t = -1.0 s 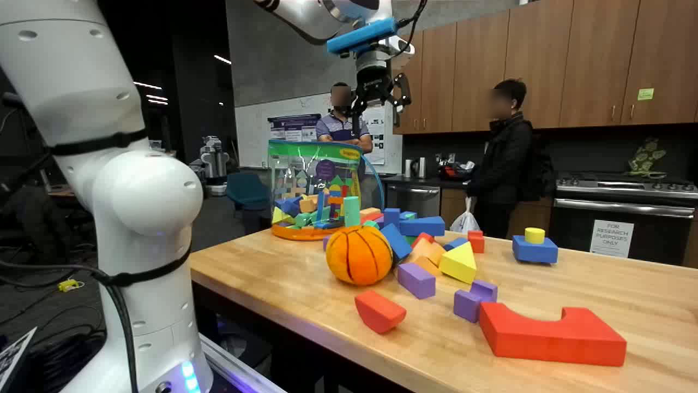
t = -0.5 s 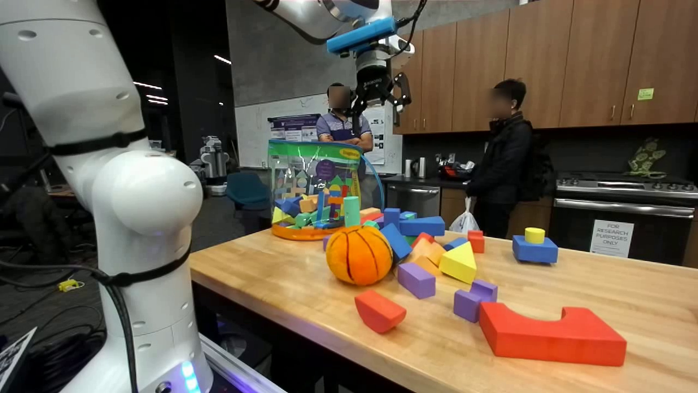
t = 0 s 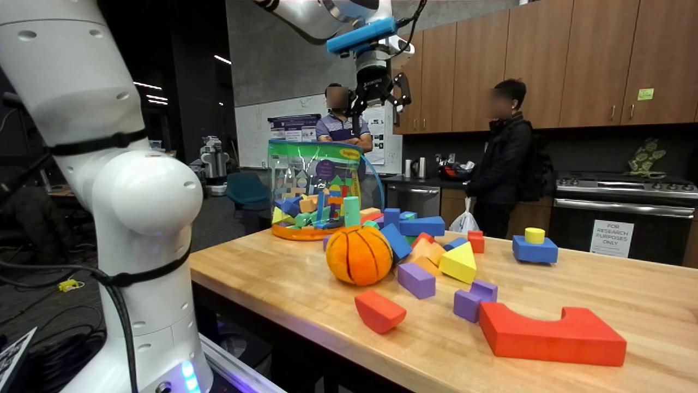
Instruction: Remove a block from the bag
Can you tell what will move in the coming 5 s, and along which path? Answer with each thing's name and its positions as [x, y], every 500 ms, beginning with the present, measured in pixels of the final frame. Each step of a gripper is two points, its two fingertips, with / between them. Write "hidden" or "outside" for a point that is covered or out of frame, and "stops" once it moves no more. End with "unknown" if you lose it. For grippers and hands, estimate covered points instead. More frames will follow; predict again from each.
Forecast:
gripper: [396, 128]/[358, 136] [396, 123]/[358, 132] [388, 89]/[356, 107] [370, 81]/[344, 101] [354, 112]/[332, 128] [335, 170]/[314, 183] [330, 185]/[309, 198] [335, 171]/[314, 184] [341, 137]/[321, 151] [343, 150]/[324, 163] [343, 162]/[325, 176]

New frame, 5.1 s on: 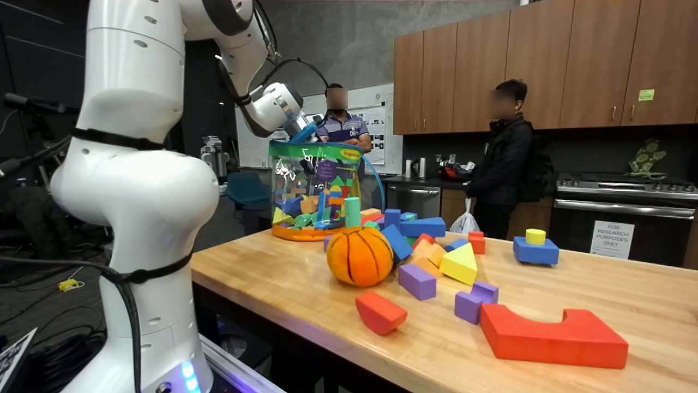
purple foam block: hidden hidden hidden hidden hidden [334, 179] [342, 158] [351, 135] [365, 123] [383, 137] [397, 170]
gripper: [343, 167]/[325, 180] [339, 185]/[317, 195] [331, 194]/[309, 202] [327, 205]/[317, 208] [327, 205]/[319, 207] [335, 188]/[327, 191] [339, 159]/[332, 163] [342, 138]/[336, 143] [357, 128]/[352, 133] [376, 145]/[370, 149] [388, 171]/[381, 173]

